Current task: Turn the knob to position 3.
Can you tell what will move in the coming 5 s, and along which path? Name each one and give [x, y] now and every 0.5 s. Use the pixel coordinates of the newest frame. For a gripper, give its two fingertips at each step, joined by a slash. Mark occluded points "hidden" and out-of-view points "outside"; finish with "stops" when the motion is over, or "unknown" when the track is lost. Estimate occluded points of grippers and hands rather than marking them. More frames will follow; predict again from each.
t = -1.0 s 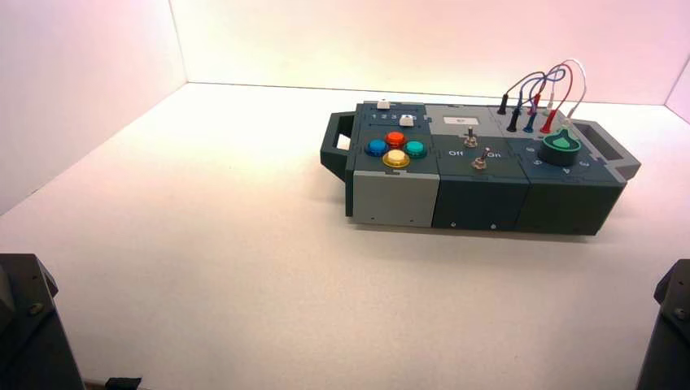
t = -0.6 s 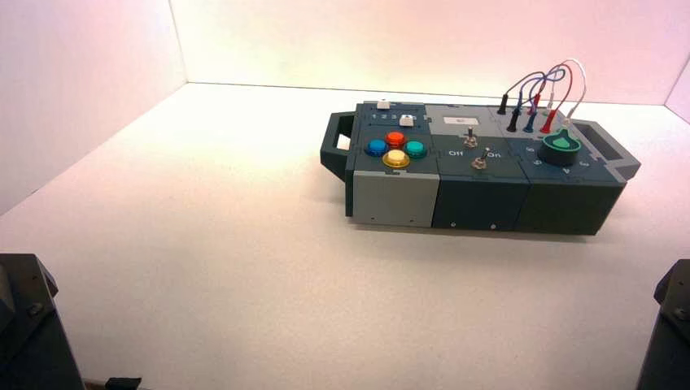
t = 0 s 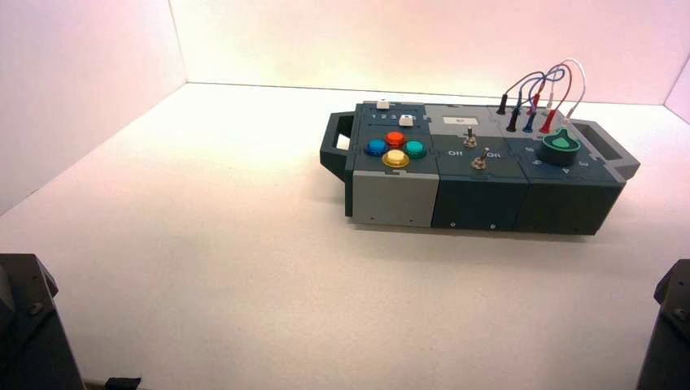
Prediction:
robot's right gripper: outside [567, 30]/[567, 30] [563, 80]/[564, 80] [568, 104]/[569, 104] [560, 112]/[561, 112] [553, 118]/[553, 118] [553, 121]/[554, 121] [560, 122]/[560, 122] [565, 127]/[565, 127] [574, 126]/[574, 126] [579, 127]/[579, 127]

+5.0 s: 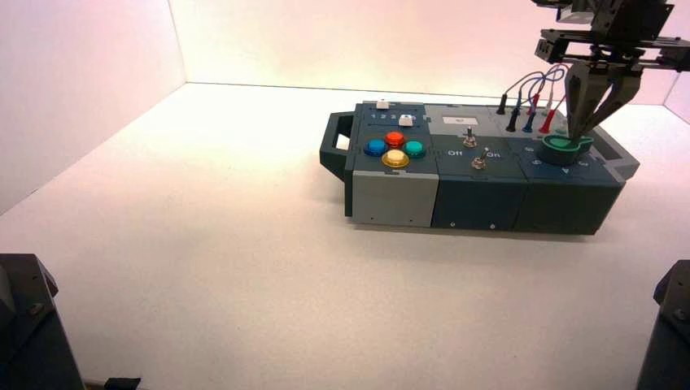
robot's right gripper: [579, 127]/[579, 127] [581, 128]/[582, 128] [583, 122]/[584, 122] [579, 119]/[580, 119] [581, 122]/[581, 122] [582, 129]/[582, 129] [586, 134]/[587, 134] [587, 133]/[588, 133] [588, 135]/[588, 135] [589, 136]/[589, 136] [584, 120]/[584, 120]

